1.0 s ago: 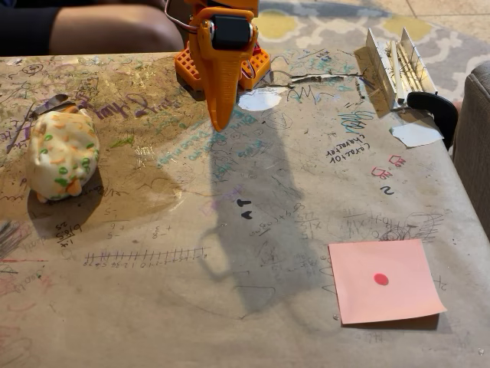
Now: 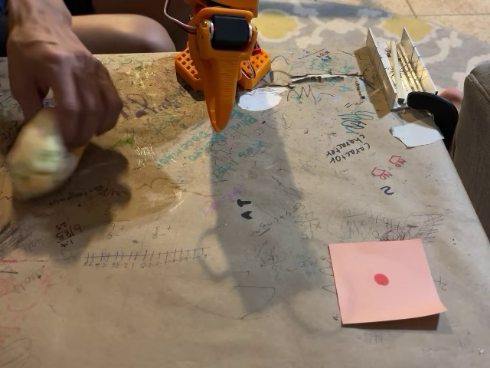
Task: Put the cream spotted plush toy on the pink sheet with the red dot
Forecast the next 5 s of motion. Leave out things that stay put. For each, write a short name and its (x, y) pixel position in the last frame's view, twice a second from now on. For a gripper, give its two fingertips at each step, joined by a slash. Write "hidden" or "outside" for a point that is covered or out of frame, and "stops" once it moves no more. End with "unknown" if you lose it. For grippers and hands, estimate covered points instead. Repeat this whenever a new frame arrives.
cream spotted plush toy: (46, 152) (51, 156) (55, 160) (55, 160) (55, 160) (54, 161) (54, 162) (77, 140) (116, 102) (147, 72) hidden
orange robot gripper: (219, 131)/(217, 126) (219, 131)/(216, 125) (216, 129)/(214, 123) (150, 109)/(139, 100) (119, 122)/(85, 98) (111, 143)/(71, 116) (103, 164)/(57, 134) (116, 150)/(77, 121) (143, 113)/(117, 88) (164, 84)/(150, 61) outside

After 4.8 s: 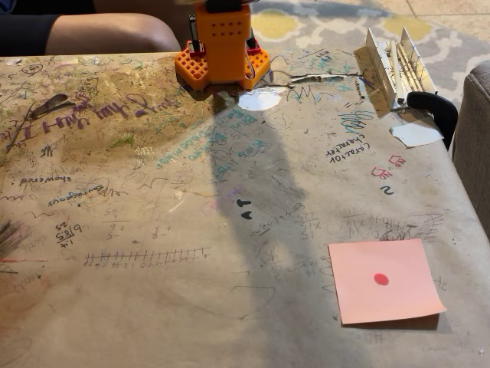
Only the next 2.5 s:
cream spotted plush toy: hidden hidden (369, 186) (387, 235) stops
orange robot gripper: outside outside outside (284, 19)/(263, 35) (238, 116)/(234, 112) (237, 127)/(234, 123)

